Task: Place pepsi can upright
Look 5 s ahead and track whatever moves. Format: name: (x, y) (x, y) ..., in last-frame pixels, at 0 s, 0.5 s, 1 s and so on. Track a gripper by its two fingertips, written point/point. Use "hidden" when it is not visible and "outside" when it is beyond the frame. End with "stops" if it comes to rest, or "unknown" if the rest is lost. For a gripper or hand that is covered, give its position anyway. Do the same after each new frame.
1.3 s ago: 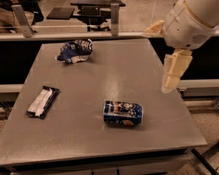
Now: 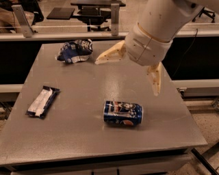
robot gripper with yellow fingers: (95, 63)/(157, 95) (93, 76)/(157, 89) (94, 83)/(156, 83) (93, 86)/(155, 84) (90, 103)/(150, 87) (91, 122)/(143, 89) (98, 133)/(137, 90) (107, 137)/(135, 91) (115, 140)/(136, 93) (121, 140)/(139, 95) (125, 132)/(136, 98)

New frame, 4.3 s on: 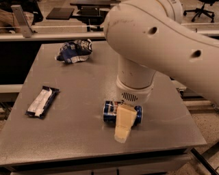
blue pepsi can: (123, 113) (123, 112) (124, 109) (118, 106) (110, 97) (103, 87) (96, 82) (98, 81) (98, 78) (97, 72) (97, 62)
robot gripper with yellow fingers: (120, 142)/(139, 95) (123, 135)/(138, 96) (128, 124)/(132, 101) (122, 120)/(128, 98) (114, 111)/(123, 91) (104, 101)/(119, 86) (94, 95)/(112, 84) (90, 92)/(117, 89) (90, 88)/(117, 88) (89, 81)/(115, 84) (89, 68)/(112, 76)

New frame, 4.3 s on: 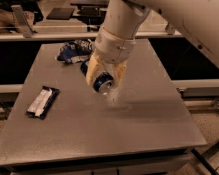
blue pepsi can: (97, 76) (97, 65) (97, 55) (96, 48) (95, 47) (93, 47) (88, 49) (83, 53) (82, 58) (85, 57) (89, 56)
robot gripper with yellow fingers: (89, 85)/(116, 87) (89, 72)/(113, 78) (89, 59)/(110, 70) (88, 50)/(108, 64) (87, 47)/(106, 64) (83, 43)/(101, 63) (75, 42)/(91, 65) (73, 42)/(82, 70) (73, 44)/(77, 73) (77, 43)/(78, 72) (83, 42)/(83, 70)

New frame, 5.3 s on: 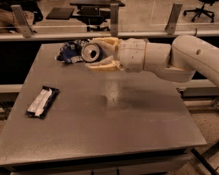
blue pepsi can: (93, 55) (97, 57) (99, 59) (101, 61) (101, 64) (101, 67) (101, 66) (101, 65) (103, 66) (105, 69) (108, 72)
robot gripper with yellow fingers: (89, 42)/(87, 67) (93, 43)/(90, 66) (96, 44)/(92, 65) (98, 45)/(94, 66) (99, 49)/(96, 69) (100, 51)/(97, 71) (99, 50)/(95, 70) (99, 50)/(93, 67) (102, 52)/(92, 63) (105, 55)/(95, 64) (108, 58)/(98, 66)

